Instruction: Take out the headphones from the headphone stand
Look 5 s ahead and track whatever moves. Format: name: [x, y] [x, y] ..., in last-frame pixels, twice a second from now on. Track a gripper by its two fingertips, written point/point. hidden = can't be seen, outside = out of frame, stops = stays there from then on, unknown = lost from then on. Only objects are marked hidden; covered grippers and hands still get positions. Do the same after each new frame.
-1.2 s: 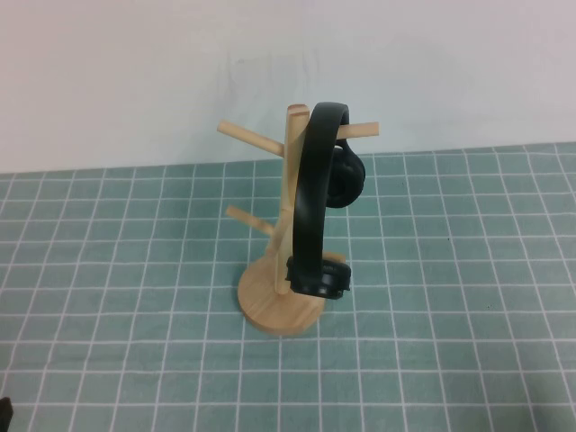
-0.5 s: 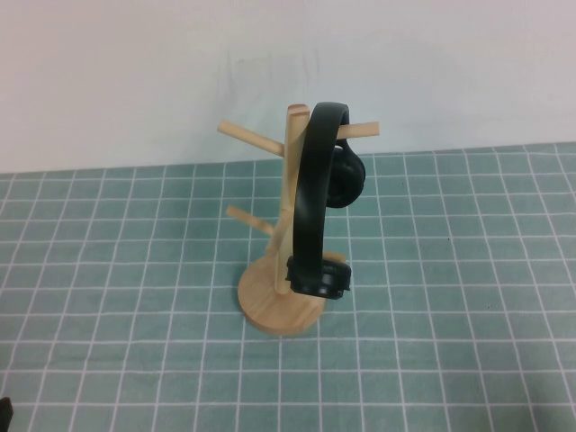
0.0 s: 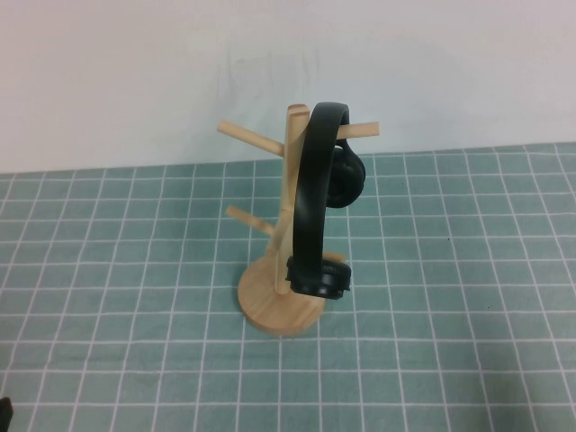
black headphones: [322, 200] [322, 200] [322, 200] [322, 200] [322, 200] [322, 200] [322, 200] [325, 199] [340, 184] [416, 150] [529, 257]
right gripper: outside outside outside outside [504, 259]/[507, 250] [372, 216]/[384, 206] [313, 181]/[330, 167] [306, 176]/[318, 166] [314, 168]/[320, 161] [372, 147]/[378, 138] [471, 222]/[476, 211]

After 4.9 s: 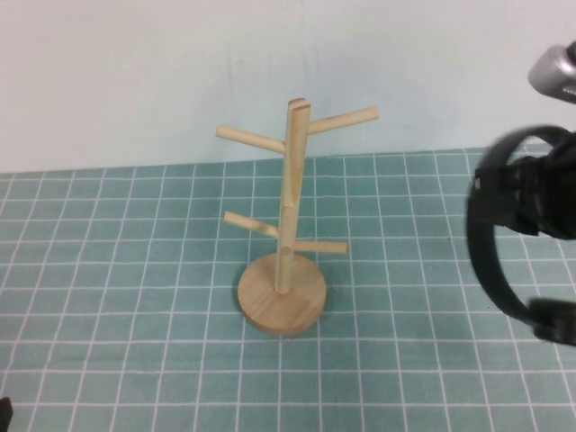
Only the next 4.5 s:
black headphones: [529, 236] [527, 342] [513, 334] [507, 328] stops
right gripper: [472, 207]/[477, 195] [469, 283]/[473, 274] [460, 256]/[466, 237] [461, 228]/[468, 191] outside outside outside outside outside outside

